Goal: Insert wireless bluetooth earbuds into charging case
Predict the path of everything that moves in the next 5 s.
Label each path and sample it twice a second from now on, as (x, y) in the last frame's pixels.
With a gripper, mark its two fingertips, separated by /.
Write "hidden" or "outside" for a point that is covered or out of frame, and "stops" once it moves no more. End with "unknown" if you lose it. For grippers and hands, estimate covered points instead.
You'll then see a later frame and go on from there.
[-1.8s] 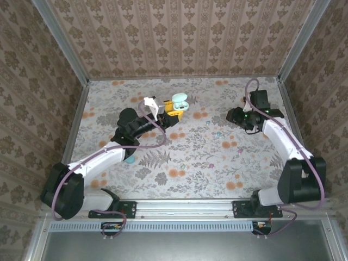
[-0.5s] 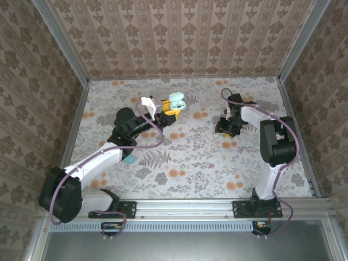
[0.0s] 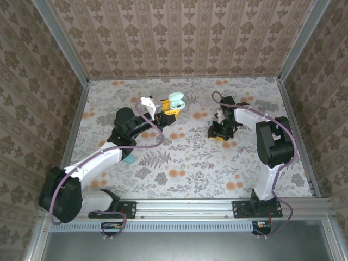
mint green charging case: (177, 101) (176, 101) (176, 101) (175, 101) (175, 101) (175, 101) (175, 101) (174, 100) (171, 99) (165, 98) (165, 100)
mint green earbud: hidden hidden (214, 136) (214, 136) (214, 136) (214, 136) (213, 138) (209, 137) (199, 127) (192, 118) (191, 110)
robot's left gripper: (176, 103)/(179, 109) (176, 103)/(179, 109) (175, 103)/(178, 109) (175, 103)/(178, 109) (174, 103)/(178, 109) (174, 103)/(178, 109) (174, 103)/(178, 108) (174, 103)/(177, 108) (170, 101)/(174, 107) (164, 101)/(168, 106) (164, 102)/(168, 107)
robot's right gripper: (209, 137)/(215, 139) (203, 140)/(210, 141) (207, 132)/(212, 132) (206, 136)/(212, 135) (206, 138)/(211, 137) (206, 139)/(211, 138) (207, 140)/(211, 139) (207, 139)/(210, 139) (195, 122)/(197, 123) (191, 115)/(191, 116) (189, 107)/(189, 109)

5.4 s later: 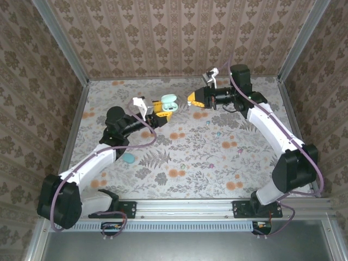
mint green charging case: (169, 103) (175, 101) (177, 101) (178, 101) (178, 100) (179, 100) (179, 100) (179, 100) (179, 100) (179, 100) (171, 104)
mint green earbud: (189, 104) (187, 106) (183, 105) (182, 105) (182, 104) (182, 104) (182, 104) (182, 104) (182, 104) (182, 104) (174, 107)
robot's left gripper: (169, 105)/(172, 111) (174, 104)/(177, 109) (176, 104)/(178, 109) (177, 103)/(179, 109) (178, 103)/(180, 108) (179, 103)/(181, 109) (179, 103)/(181, 108) (179, 103)/(181, 108) (179, 103)/(181, 108) (178, 102)/(181, 108) (174, 103)/(177, 108)
robot's right gripper: (188, 99)/(188, 101) (185, 101)/(186, 102) (182, 100)/(183, 100) (181, 100)/(182, 100) (181, 100)/(182, 100) (181, 100)/(183, 100) (181, 99)/(184, 99) (181, 98)/(185, 98) (182, 98)/(185, 98) (182, 97)/(186, 97) (201, 111)/(206, 111)

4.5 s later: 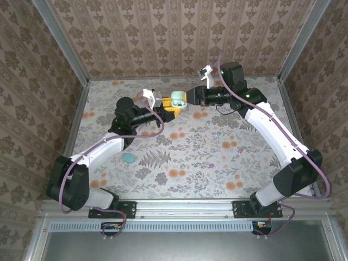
mint green charging case: (179, 100) (171, 104) (163, 108) (159, 110) (155, 108) (153, 108) stops
mint green earbud: (182, 104) (174, 107) (167, 111) (163, 114) (159, 112) (157, 111) stops
mint green earbud: (183, 166) hidden hidden hidden hidden hidden hidden (189, 160) stops
robot's left gripper: (178, 103)/(181, 108) (174, 103)/(177, 108) (162, 109)/(166, 115) (158, 113)/(162, 119) (153, 111)/(157, 116) stops
robot's right gripper: (182, 97)/(186, 97) (201, 110)/(206, 110) (186, 158)/(193, 159) (180, 166)/(188, 165) (175, 166)/(183, 166) (181, 169)/(187, 168) (187, 164)/(194, 162) (193, 156)/(200, 154) (186, 158)/(194, 159) (185, 160)/(192, 161) (182, 158)/(187, 159)

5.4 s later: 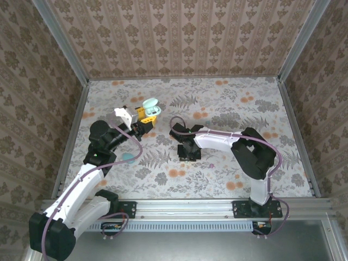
mint green charging case: (152, 107) (152, 107) (155, 98) (163, 97) (173, 106) (173, 106) (173, 105) (173, 104) (173, 101) (170, 97) (155, 92)
mint green earbud: (156, 110) (156, 110) (159, 101) (167, 101) (176, 110) (177, 109) (177, 109) hidden hidden (173, 101) (159, 95)
mint green earbud: (189, 160) (189, 160) (195, 135) (194, 114) (180, 104) (172, 106) (171, 107) (170, 108) hidden (195, 159) (195, 159)
robot's left gripper: (151, 110)/(155, 115) (151, 110)/(155, 115) (155, 105)/(159, 110) (162, 101)/(166, 106) (173, 109)/(176, 115) (174, 107)/(177, 112) (174, 106)/(177, 111) (174, 106)/(177, 111) (174, 103)/(177, 108) (169, 100)/(173, 104) (154, 95)/(159, 99)
robot's right gripper: (182, 160)/(187, 160) (184, 161)/(187, 160) (188, 135)/(191, 136) (192, 109)/(194, 110) (177, 96)/(178, 97) (169, 101)/(171, 102) (168, 101)/(170, 102) (168, 102)/(172, 103) (168, 100)/(172, 102) (193, 105)/(199, 107) (189, 147)/(196, 147)

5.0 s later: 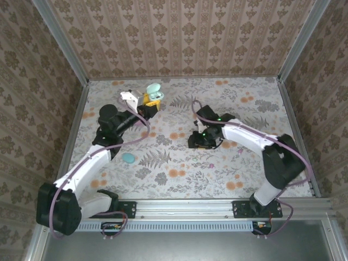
mint green charging case: (155, 92) (151, 92) (153, 93) (153, 93) (153, 93) (153, 93) (153, 93) (153, 93) (160, 95) (176, 99) (179, 101)
mint green earbud: (159, 95) (156, 96) (157, 96) (157, 96) (157, 96) (157, 96) (157, 96) (157, 96) (164, 99) (179, 102) hidden
mint green earbud: (195, 159) (195, 159) (195, 159) (195, 159) (195, 159) hidden hidden hidden hidden (185, 107) (178, 105)
robot's left gripper: (155, 95)/(159, 99) (151, 96)/(156, 100) (152, 96)/(157, 100) (152, 96)/(157, 100) (152, 96)/(157, 100) (152, 96)/(157, 100) (152, 97)/(157, 100) (152, 97)/(157, 101) (160, 99)/(164, 103) (175, 102)/(179, 107) (179, 103)/(182, 108)
robot's right gripper: (189, 147)/(196, 147) (184, 150)/(191, 149) (185, 155)/(192, 153) (187, 159)/(194, 158) (190, 161)/(196, 159) (193, 159)/(198, 158) (193, 161)/(198, 159) (195, 160)/(198, 159) (194, 130)/(197, 130) (184, 102)/(186, 102) (175, 98)/(177, 99)

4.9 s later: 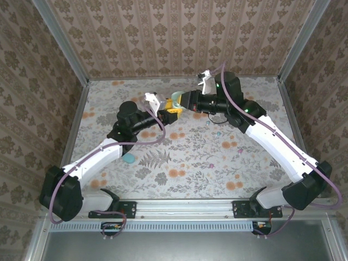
mint green charging case: (179, 101) (179, 101) (179, 101) (179, 101) (179, 101) (179, 101) (182, 102) (185, 106) (189, 109) (189, 105) (189, 102)
robot's left gripper: (179, 103)/(182, 108) (179, 103)/(182, 108) (179, 103)/(182, 108) (179, 103)/(182, 108) (179, 103)/(182, 108) (179, 103)/(182, 108) (185, 106)/(188, 112) (187, 109)/(190, 115) (187, 107)/(190, 113) (189, 102)/(192, 107) (189, 101)/(192, 106)
robot's right gripper: (176, 100)/(178, 100) (174, 99)/(177, 99) (172, 100)/(175, 100) (173, 100)/(177, 101) (173, 100)/(178, 101) (174, 97)/(180, 98) (197, 83)/(202, 84) (186, 89)/(191, 92) (188, 99)/(194, 102) (191, 97)/(196, 103) (187, 96)/(189, 102)

